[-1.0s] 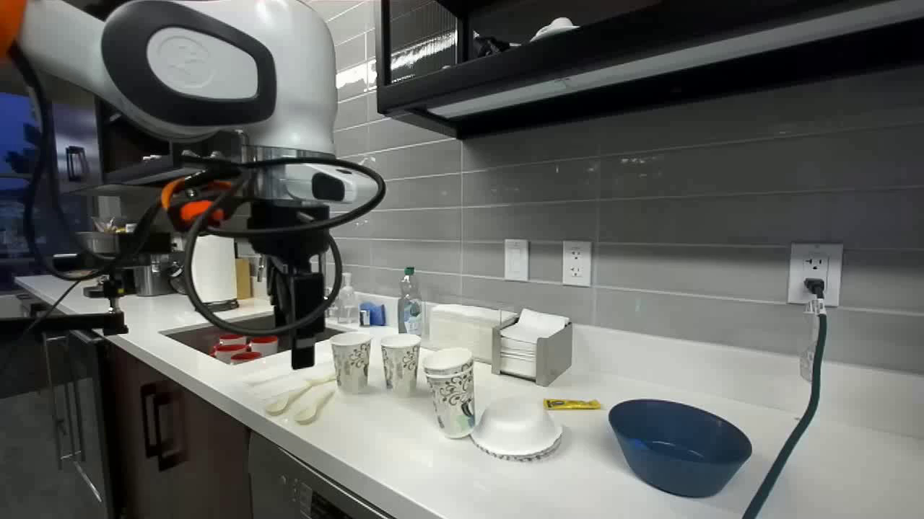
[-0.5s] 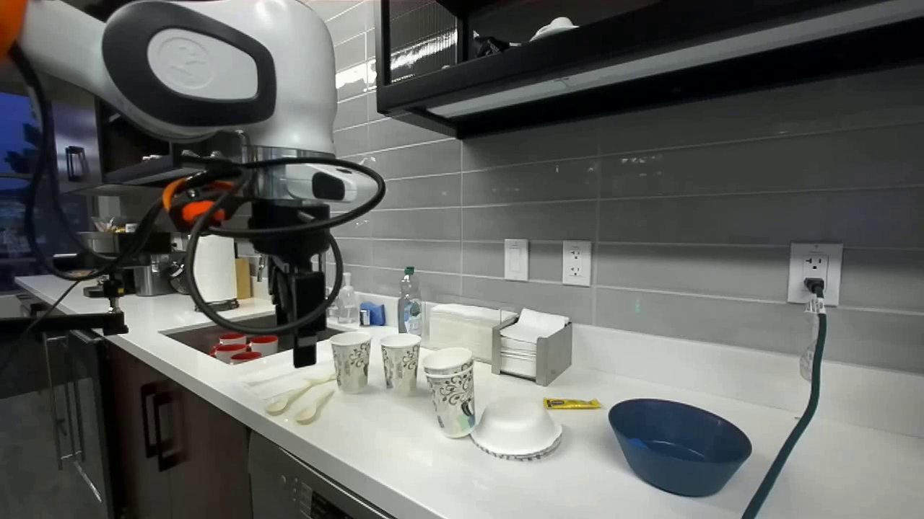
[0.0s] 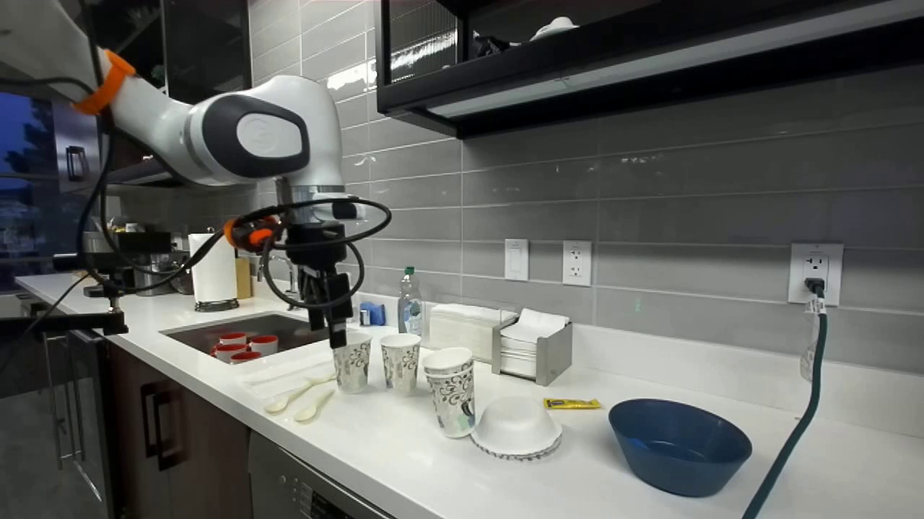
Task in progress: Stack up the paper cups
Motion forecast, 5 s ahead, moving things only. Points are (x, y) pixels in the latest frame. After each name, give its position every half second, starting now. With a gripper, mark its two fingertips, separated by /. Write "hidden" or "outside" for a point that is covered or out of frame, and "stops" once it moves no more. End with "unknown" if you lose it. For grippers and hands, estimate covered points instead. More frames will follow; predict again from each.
patterned paper cup: (351, 362) (351, 362) (351, 362) (351, 362) (351, 362) (352, 361) (339, 351) (326, 327) (347, 309) (382, 299) (393, 311)
gripper: (340, 345)/(320, 330) (337, 330)/(319, 315) (329, 338)/(326, 324) (339, 335)/(348, 322) (343, 349)/(347, 338) (354, 350)/(355, 345) (341, 340)/(341, 340) (326, 318)/(326, 318) (339, 282)/(340, 281) (375, 287)/(376, 287) (387, 298)/(388, 297)

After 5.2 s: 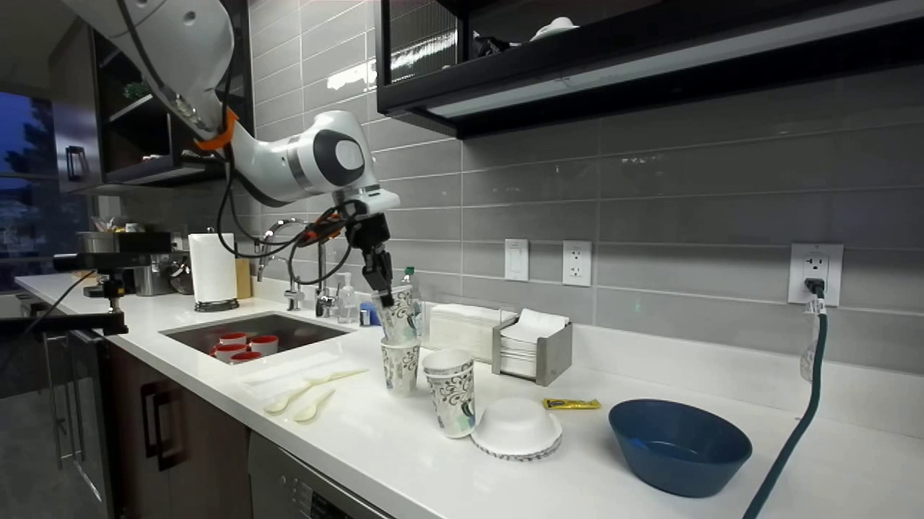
patterned paper cup: (397, 316) (401, 358) (400, 359) (400, 359) (399, 359) (395, 358) (400, 324) (405, 291) (417, 310) (430, 317) (443, 339)
patterned paper cup: (400, 365) (400, 365) (400, 365) (400, 365) (399, 365) (395, 365) (401, 332) (408, 299) (420, 319) (432, 326) (445, 347)
gripper: (390, 304)/(391, 304) (387, 316)/(390, 311) (377, 329)/(386, 316) (380, 350)/(390, 335) (387, 360)/(391, 353) (389, 353)/(390, 352) (384, 307)/(385, 306) (387, 273)/(389, 272) (398, 299)/(400, 298) (411, 306)/(412, 305) (425, 323)/(429, 320)

